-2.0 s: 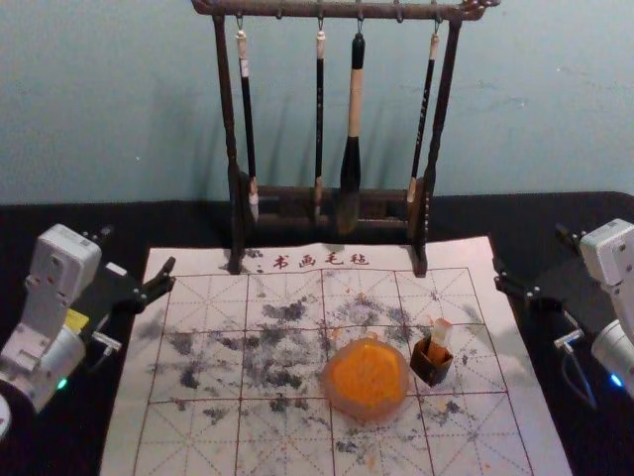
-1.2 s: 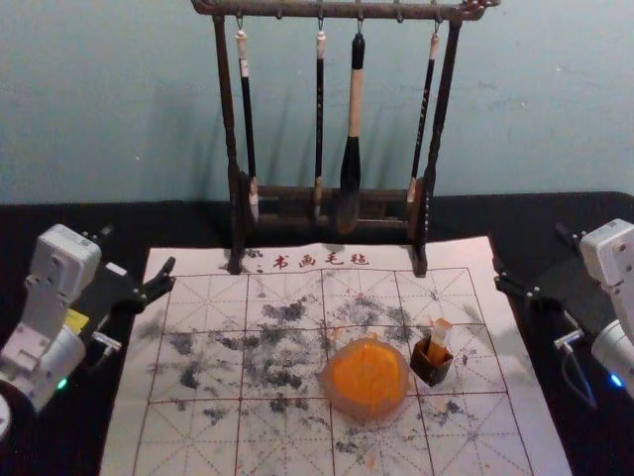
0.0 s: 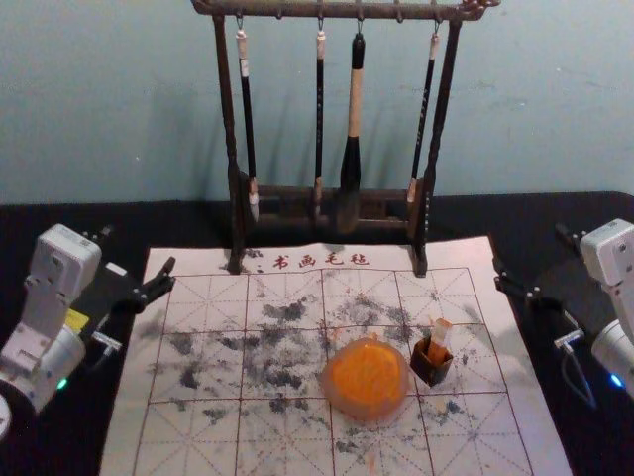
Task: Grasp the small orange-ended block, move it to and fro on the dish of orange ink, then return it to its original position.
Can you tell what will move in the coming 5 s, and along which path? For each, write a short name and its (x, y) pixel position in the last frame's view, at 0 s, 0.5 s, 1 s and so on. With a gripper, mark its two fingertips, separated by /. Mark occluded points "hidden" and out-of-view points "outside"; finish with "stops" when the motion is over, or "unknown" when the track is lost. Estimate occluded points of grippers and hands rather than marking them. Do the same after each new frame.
robot's right gripper: (499, 258)/(556, 227) (499, 258)/(556, 227) (490, 262)/(546, 228) (445, 294)/(494, 257) (424, 325)/(467, 296) (417, 332)/(457, 310) (413, 339)/(453, 317) (413, 339)/(453, 317) (414, 338)/(453, 317) (417, 335)/(448, 319) (427, 331)/(440, 324)

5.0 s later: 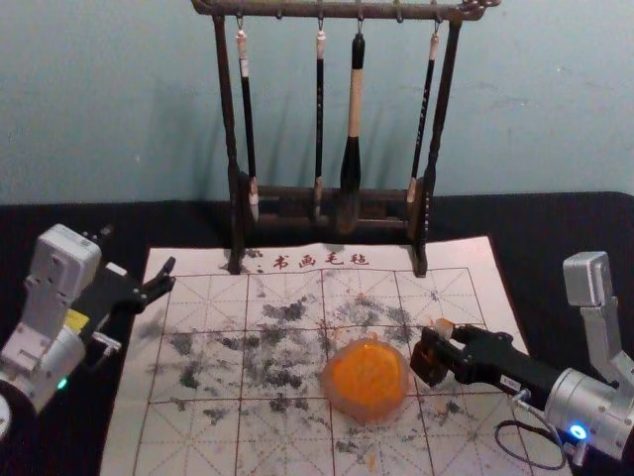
orange-ended ink stick: (437, 346) (437, 346) (437, 346) (436, 346) (430, 341) (427, 323) (414, 316) (368, 350) (348, 362) (346, 351) (366, 344)
robot's right gripper: (427, 331)/(440, 324) (434, 330)/(438, 327) (434, 330)/(438, 327) (432, 329)/(437, 327) (428, 324)/(432, 322) (434, 305)/(438, 302) (408, 296)/(412, 291) (360, 338)/(364, 333) (340, 347)/(343, 342) (340, 334)/(344, 329) (364, 324)/(367, 319)

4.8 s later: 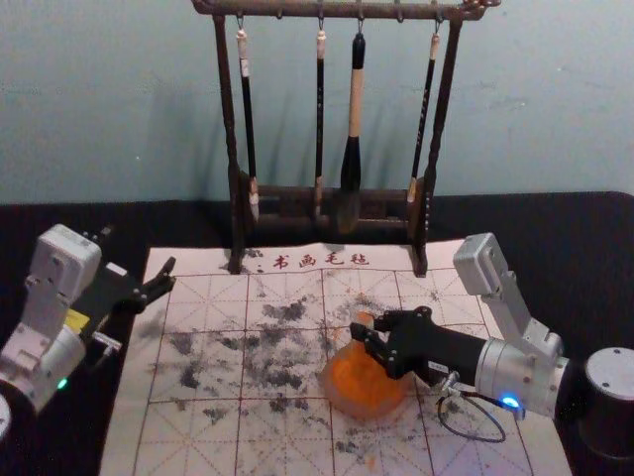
orange-ended ink stick: (360, 340) (374, 350) (375, 347) (375, 343) (375, 340) (379, 360) (360, 367) (366, 345) (365, 355) (362, 362) (359, 353)
robot's right gripper: (356, 323)/(359, 319) (370, 336)/(374, 331) (355, 353)/(358, 348) (349, 341)/(353, 336) (371, 324)/(375, 319) (375, 345)/(379, 340) (353, 351)/(357, 346) (361, 327)/(365, 322) (377, 335)/(380, 330) (354, 347)/(357, 341) (351, 336)/(355, 331)

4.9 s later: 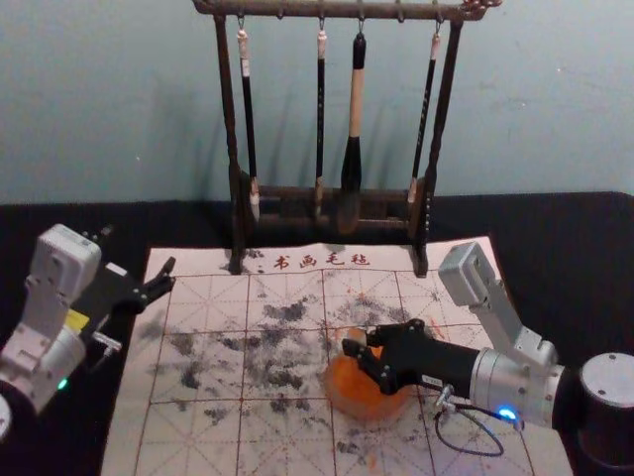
orange-ended ink stick: (354, 356) (380, 340) (406, 324) (431, 325) (437, 334) (431, 346) (431, 348) (434, 345) stops
robot's right gripper: (348, 340)/(352, 335) (370, 332)/(374, 327) (394, 310)/(398, 305) (430, 304)/(435, 300) (431, 317)/(435, 312) (426, 330)/(430, 325) (427, 332)/(431, 328) (421, 335)/(433, 323) (410, 344)/(441, 313) (407, 345)/(448, 304) (462, 272)/(523, 242)

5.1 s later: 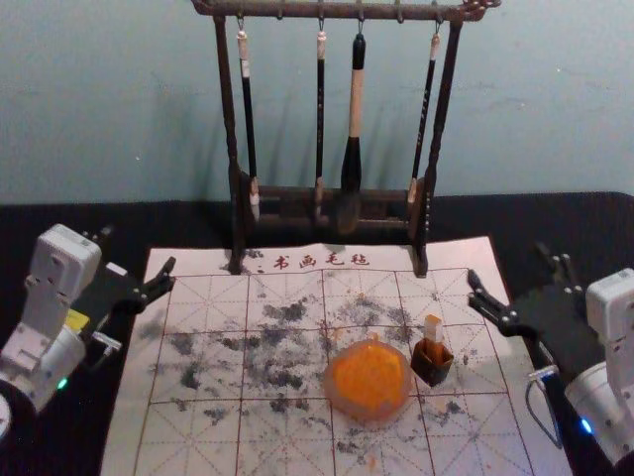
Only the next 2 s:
robot's right gripper: (475, 271)/(538, 245) (504, 318)/(566, 302) stops

